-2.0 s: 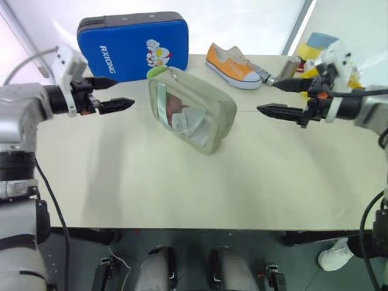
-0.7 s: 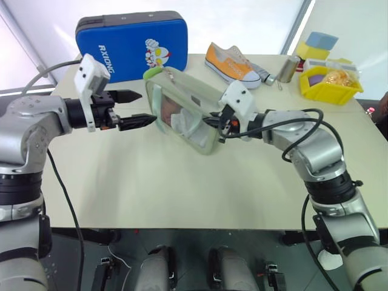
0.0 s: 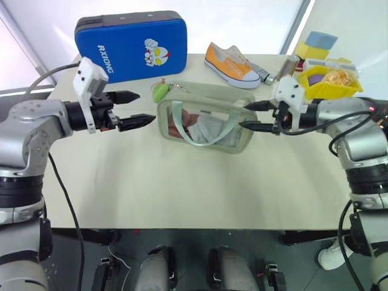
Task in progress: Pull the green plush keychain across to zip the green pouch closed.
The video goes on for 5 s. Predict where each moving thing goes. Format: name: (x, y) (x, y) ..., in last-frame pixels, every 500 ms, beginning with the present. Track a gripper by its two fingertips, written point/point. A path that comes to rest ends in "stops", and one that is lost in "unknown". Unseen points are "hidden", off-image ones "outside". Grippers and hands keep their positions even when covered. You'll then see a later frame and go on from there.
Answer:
green pouch with clear window: (207, 117) (207, 117) (204, 116) (197, 120) (199, 121) (199, 126) stops
green plush keychain: (160, 92) (162, 91) (159, 92) (149, 101) (150, 102) (148, 108) stops
left gripper: (140, 96)/(156, 117) (142, 95)/(158, 116) (141, 93)/(158, 115) (137, 96)/(154, 117) (139, 95)/(156, 115) (141, 97)/(157, 118) (125, 97)/(143, 114) (138, 99)/(157, 115) (150, 102)/(153, 105) (149, 102)/(152, 105) (147, 102)/(155, 110)
right gripper: (243, 107)/(238, 124) (226, 99)/(216, 118) (220, 102)/(215, 109) (216, 109)/(211, 115) (218, 109)/(213, 116) (215, 107)/(212, 128) (242, 109)/(236, 131) (240, 113)/(235, 124) (239, 115)/(234, 122) stops

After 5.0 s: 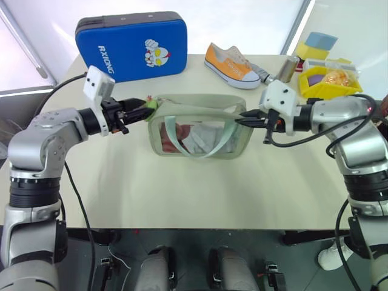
green plush keychain: (149, 109) (149, 109) (157, 104) (170, 95) (182, 93) (184, 93) (184, 94) (186, 94) (186, 93) (197, 88) (254, 93)
left gripper: (147, 102)/(155, 110) (147, 106)/(155, 112) (152, 103)/(161, 113) (162, 95)/(175, 118) (150, 101)/(164, 125) (151, 113)/(159, 122) (152, 117)/(159, 122) stops
right gripper: (239, 114)/(234, 120) (239, 113)/(234, 120) (239, 113)/(234, 119) (239, 112)/(234, 118) (239, 112)/(234, 118) (239, 112)/(234, 118) (238, 101)/(233, 120) (196, 83)/(189, 105) (184, 93)/(181, 102) (197, 88)/(193, 93) (257, 86)/(252, 91)

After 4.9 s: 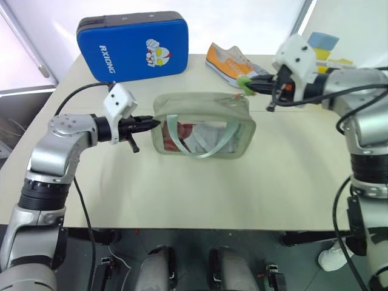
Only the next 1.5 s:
green plush keychain: (247, 85) (284, 121) (261, 143) (258, 140)
right gripper: (249, 79)/(244, 84) (287, 114)/(282, 118) (261, 137)/(257, 140) (256, 133)/(253, 139)

